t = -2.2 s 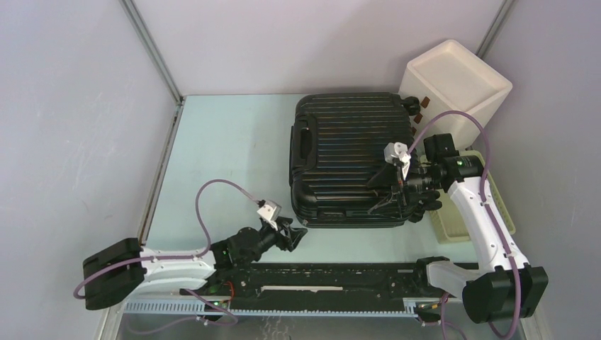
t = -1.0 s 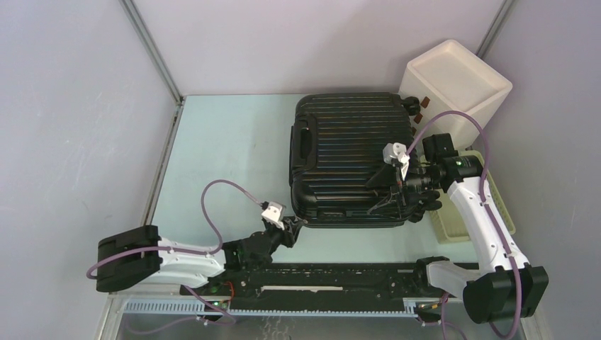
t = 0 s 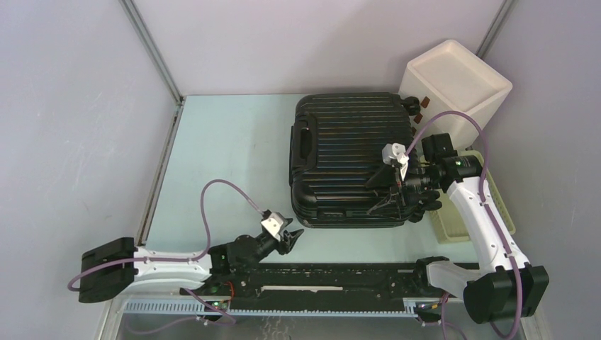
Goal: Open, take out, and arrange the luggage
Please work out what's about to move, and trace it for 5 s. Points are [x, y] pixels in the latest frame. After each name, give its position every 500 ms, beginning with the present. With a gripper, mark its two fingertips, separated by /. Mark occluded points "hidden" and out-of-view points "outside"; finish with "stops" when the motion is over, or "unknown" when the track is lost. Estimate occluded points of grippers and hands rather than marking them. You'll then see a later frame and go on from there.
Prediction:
robot's left gripper: [293, 219]/[303, 229] [295, 215]/[307, 228] [301, 215]/[310, 225] [301, 218]/[310, 227] [306, 220]/[312, 226] [308, 223]/[312, 226] [308, 221]/[312, 224] [312, 224]/[312, 224] [309, 222]/[309, 222] [303, 221]/[303, 221] [294, 219]/[294, 219]

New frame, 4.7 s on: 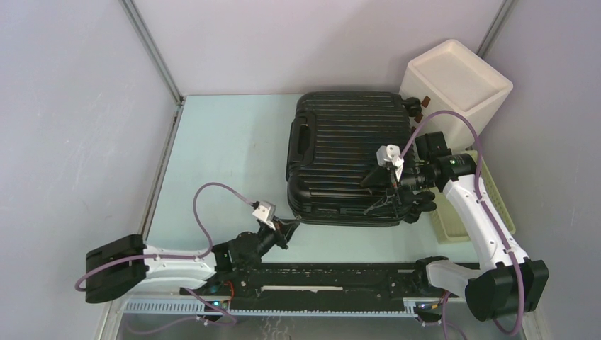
black ribbed suitcase: [351, 158] [348, 159] [348, 159] [347, 159] [344, 158] [342, 158] stops
robot's left gripper: [298, 220]/[298, 220] [292, 218]/[292, 218] [291, 219]/[291, 219] [289, 218]/[289, 218] [287, 218]/[287, 218] [285, 219]/[285, 219] [281, 221]/[281, 221] stops
robot's right gripper: [364, 211]/[361, 185] [357, 216]/[353, 189] [303, 180]/[310, 160] [274, 143]/[296, 136] [282, 140]/[296, 137] [288, 139]/[289, 139] [292, 148]/[292, 148] [290, 181]/[300, 159] [357, 200]/[359, 172] [400, 207]/[411, 180] [394, 214]/[402, 185]

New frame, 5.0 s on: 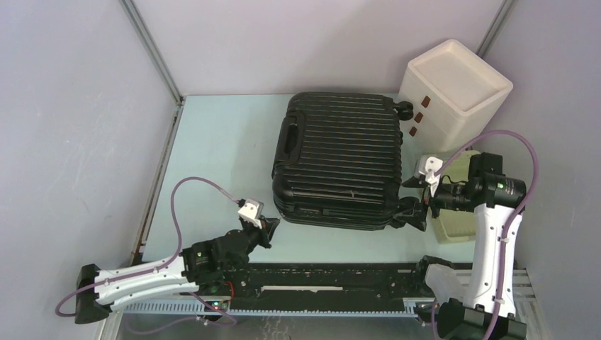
robot's left gripper: [278, 219]/[278, 219] [279, 219]/[279, 219] [279, 220]/[279, 220] [279, 220]/[279, 220] [279, 220]/[279, 220] [278, 220]/[278, 220] [277, 217]/[277, 217] [268, 207]/[268, 207] [268, 195]/[268, 195] [255, 184]/[255, 184] [241, 180]/[256, 177]
robot's right gripper: [395, 214]/[403, 185] [407, 219]/[414, 191] [398, 215]/[401, 193] [401, 211]/[401, 198] [404, 211]/[405, 197] [404, 211]/[405, 197] [403, 210]/[405, 197] [404, 210]/[405, 197] [403, 210]/[405, 197] [404, 208]/[406, 195] [406, 209]/[410, 192]

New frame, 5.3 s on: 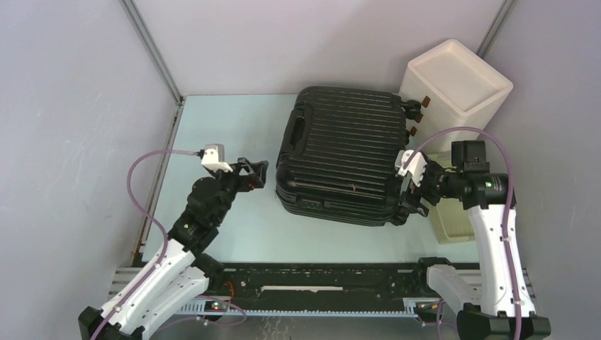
robot's left gripper: [243, 164]/[266, 162] [261, 147]/[283, 143] [276, 152]/[290, 150] [272, 165]/[282, 164] [276, 175]/[286, 173] [289, 182]/[299, 183] [293, 188]/[305, 190] [279, 203]/[294, 212] [292, 217]/[304, 228] [302, 220]/[312, 235] [310, 217]/[315, 226]
robot's right gripper: [403, 203]/[413, 177] [396, 149]/[418, 143] [390, 136]/[406, 142] [375, 137]/[391, 138] [372, 128]/[391, 117] [375, 220]/[374, 201] [387, 208]/[387, 208] [396, 190]/[401, 184] [382, 212]/[386, 195] stops

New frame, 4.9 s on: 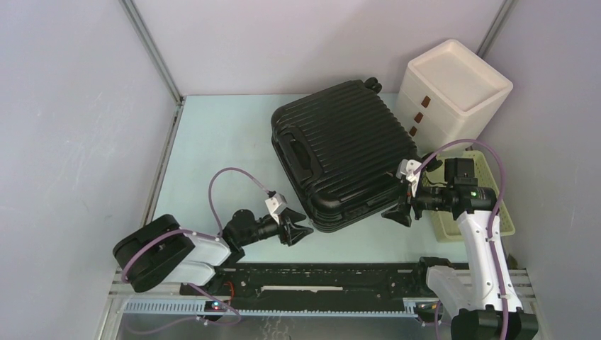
robot's right gripper: [382, 214]/[387, 196] [381, 214]/[386, 196] [381, 215]/[386, 196] [381, 215]/[386, 197] [381, 215]/[386, 197] [381, 215]/[386, 197] [369, 212]/[370, 191] [307, 182]/[311, 161] [279, 163]/[294, 148] [288, 165]/[297, 156] [288, 170]/[296, 161]

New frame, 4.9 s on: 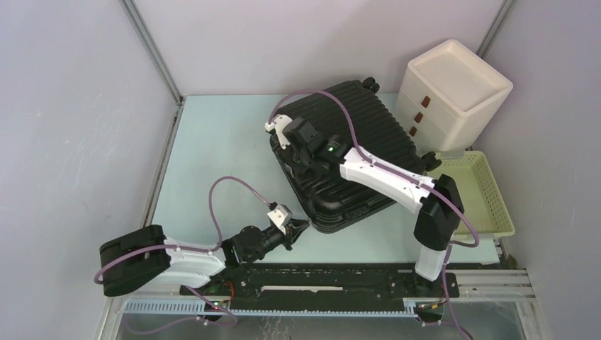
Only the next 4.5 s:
robot's left gripper: [307, 221]/[308, 222] [310, 226]/[311, 227] [302, 223]/[310, 230] [296, 212]/[307, 228] [306, 230]/[317, 246] [312, 238]/[323, 251] [326, 234]/[336, 245] [334, 239]/[341, 247] stops
robot's right gripper: [288, 169]/[297, 160] [289, 176]/[297, 167] [299, 188]/[304, 179] [302, 198]/[310, 181] [340, 202]/[339, 181] [372, 220]/[373, 201] [370, 217]/[371, 199] stops

